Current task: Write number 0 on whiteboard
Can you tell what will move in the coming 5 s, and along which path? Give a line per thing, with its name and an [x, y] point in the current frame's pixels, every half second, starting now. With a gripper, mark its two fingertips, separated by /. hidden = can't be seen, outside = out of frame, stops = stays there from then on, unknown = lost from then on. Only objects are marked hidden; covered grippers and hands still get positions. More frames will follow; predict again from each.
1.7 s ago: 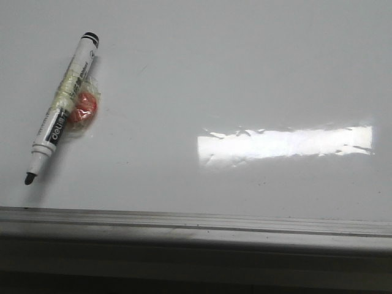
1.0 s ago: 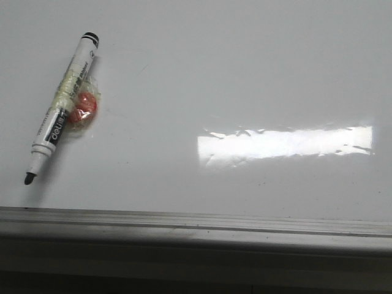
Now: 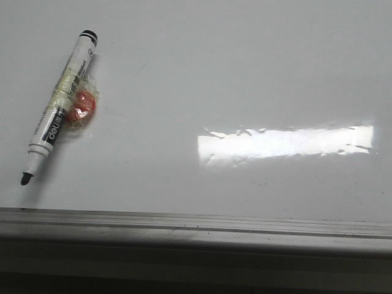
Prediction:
white marker with taped red magnet: [65, 104] [65, 104] [65, 104] [65, 104] [66, 104] [69, 104] [76, 92] [102, 23] [106, 2] [81, 0] [67, 0]
left gripper: outside outside outside [15, 55]/[0, 56] [60, 112]/[6, 104] [85, 141]/[31, 135] [78, 135]/[45, 123] [109, 62]/[80, 47] [106, 43]/[84, 25] [91, 25]/[72, 10] [85, 15]/[67, 2]

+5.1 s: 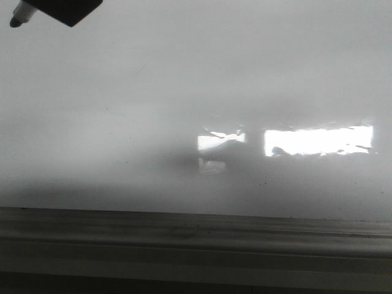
white marker with taped red magnet: [67, 0] [67, 0] [63, 0] [59, 0] [55, 0] [97, 0] [168, 0] [236, 0] [290, 0] hidden hidden
left gripper: [85, 15]/[67, 2] [85, 16]/[67, 2] [82, 18]/[62, 3] [78, 20]/[57, 5] [75, 22]/[52, 6] outside outside outside outside outside outside

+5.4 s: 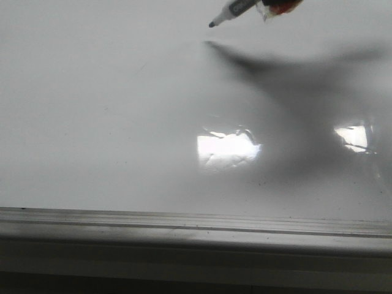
white marker with taped red magnet: [266, 0] [260, 12] [254, 31] [274, 61] [315, 54] [313, 18] [287, 2] [244, 0] [240, 8] hidden hidden
right gripper: [265, 2]/[260, 0] [251, 17]/[249, 10] [240, 40]/[242, 28] [263, 72]/[263, 58] [305, 67]/[304, 53] [306, 29]/[304, 17] [282, 10]/[280, 2] [242, 5]/[241, 0] [233, 16]/[232, 7] outside outside

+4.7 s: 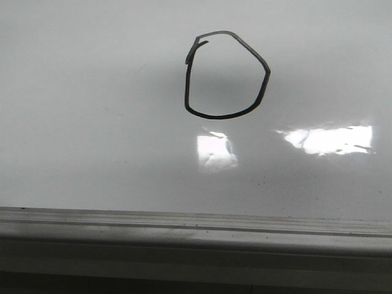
white marker with taped red magnet: hidden hidden hidden hidden hidden hidden [56, 13] [99, 28] [108, 23] stops
left gripper: outside outside outside outside outside outside [72, 26]/[37, 26] [108, 60]/[75, 62] [128, 46]/[82, 55] [113, 47]/[64, 59] outside

